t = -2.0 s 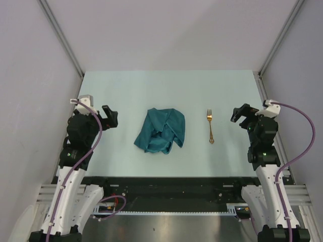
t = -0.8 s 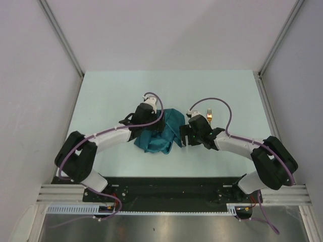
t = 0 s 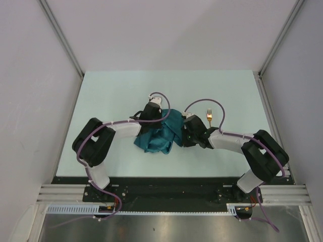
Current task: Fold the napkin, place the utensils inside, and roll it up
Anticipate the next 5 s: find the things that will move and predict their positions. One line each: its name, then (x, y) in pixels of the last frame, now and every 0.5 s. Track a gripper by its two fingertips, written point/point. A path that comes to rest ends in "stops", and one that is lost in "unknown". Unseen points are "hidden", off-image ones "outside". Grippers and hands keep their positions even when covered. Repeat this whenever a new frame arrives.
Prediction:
teal cloth napkin: (161, 131) (159, 125) (157, 109) (149, 109) (146, 118) (157, 123) (161, 125) stops
robot's left gripper: (159, 122)/(159, 122) (140, 101)/(140, 101) (106, 81)/(106, 81) (70, 79)/(70, 79) (80, 78)/(80, 78) (117, 74)/(128, 76) (114, 68)/(131, 69) (122, 89)/(138, 90) (135, 110)/(150, 113) (129, 108)/(145, 112) (128, 108)/(144, 112)
robot's right gripper: (182, 143)/(182, 143) (192, 111)/(192, 111) (211, 82)/(211, 82) (219, 74)/(219, 74) (210, 62)/(210, 62) (186, 69)/(196, 65) (194, 78)/(209, 74) (206, 113)/(221, 113) (211, 137)/(221, 139) (212, 143)/(217, 145) (211, 145)/(215, 146)

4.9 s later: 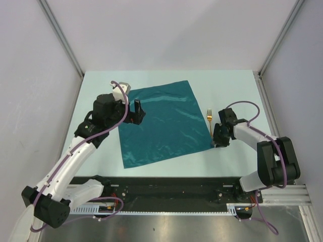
teal cloth napkin: (161, 125) (161, 125) (162, 123) (161, 123) (153, 119) (150, 117) (148, 116) stops
robot's left gripper: (128, 108)/(145, 112) (128, 108)/(144, 112) (127, 107)/(143, 111) (126, 106)/(142, 111) (120, 105)/(137, 108) (117, 104)/(134, 106) (114, 104)/(130, 105) (112, 103)/(128, 103) (112, 103)/(127, 103) (112, 103)/(127, 103) (113, 106)/(128, 105)
robot's right gripper: (212, 145)/(215, 146) (213, 145)/(213, 145) (217, 138)/(217, 138) (210, 126)/(210, 126) (163, 106)/(163, 106) (139, 104)/(139, 104) (127, 96)/(127, 96) (123, 93)/(123, 93) (123, 94)/(123, 94) (120, 94)/(125, 93) (140, 93)/(147, 93)

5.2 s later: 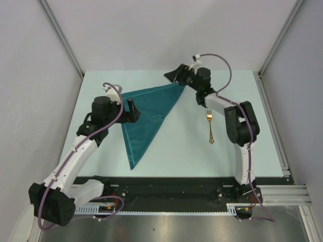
robot's left gripper: (124, 112)/(139, 112) (129, 141)/(142, 139) (128, 152)/(139, 149) (131, 155)/(140, 153) (135, 155)/(136, 154) (134, 156)/(134, 156) (125, 142)/(138, 138) (122, 101)/(127, 100) stops
robot's right gripper: (164, 76)/(171, 77) (182, 89)/(188, 92) (185, 87)/(189, 89) (184, 83)/(187, 85) (184, 85)/(184, 85) (189, 83)/(189, 83) (192, 81)/(197, 86) (206, 85)/(212, 89) (210, 101)/(218, 104) (213, 108)/(220, 111) (212, 109)/(220, 112)

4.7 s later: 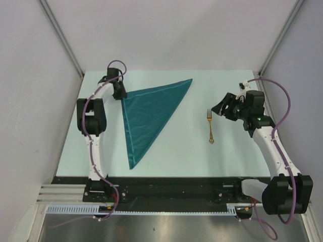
robot's left gripper: (123, 99)/(126, 98) (122, 99)/(127, 98) (121, 101)/(125, 99) (122, 101)/(124, 100) (123, 101)/(123, 101) (122, 100)/(122, 100) (122, 97)/(122, 97) (122, 93)/(122, 93) (122, 95)/(122, 95) (115, 94)/(127, 93) (112, 85)/(128, 83)
robot's right gripper: (213, 109)/(220, 112) (213, 109)/(220, 112) (212, 110)/(220, 113) (212, 112)/(220, 115) (213, 113)/(220, 116) (213, 113)/(220, 116) (214, 113)/(221, 116) (214, 114)/(221, 116) (214, 114)/(222, 117) (214, 121)/(223, 124) (206, 131)/(213, 132)

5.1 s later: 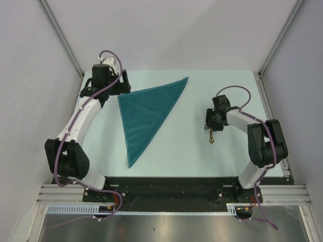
gold fork: (210, 126) (209, 126) (177, 120) (157, 114) (154, 111) (159, 113) stops
robot's left gripper: (114, 89)/(129, 87) (123, 99)/(137, 97) (122, 96)/(136, 94) (115, 91)/(128, 88) (115, 92)/(128, 88) (116, 92)/(128, 88) (116, 91)/(128, 88) (115, 92)/(127, 88) (115, 93)/(126, 89) stops
robot's right gripper: (206, 129)/(212, 130) (209, 126)/(209, 126) (178, 121)/(178, 121) (154, 114)/(154, 114) (155, 111)/(155, 111) (160, 113)/(160, 113) (158, 111)/(160, 113) (164, 103)/(167, 105) (190, 87)/(192, 89) (187, 81)/(189, 83) (186, 79)/(188, 81)

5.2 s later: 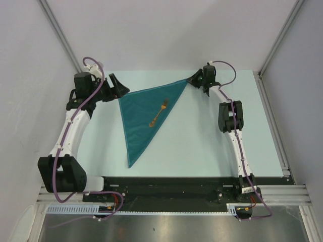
teal cloth napkin: (146, 114) (146, 115) (145, 116) (144, 118) (142, 120) stops
robot's left gripper: (117, 93)/(128, 90) (118, 93)/(129, 90) (118, 93)/(129, 89) (118, 93)/(129, 89) (118, 94)/(129, 90) (118, 94)/(129, 90) (118, 93)/(129, 90) (116, 92)/(127, 89) (112, 92)/(124, 88) stops
robot's right gripper: (187, 81)/(187, 81) (188, 82)/(188, 82) (181, 74)/(181, 74) (162, 97)/(162, 97) (159, 107)/(159, 107) (155, 113)/(155, 113) (151, 118)/(155, 118) (138, 143)/(143, 135) (136, 166)/(138, 155) (133, 166)/(134, 156) (129, 168)/(129, 159)

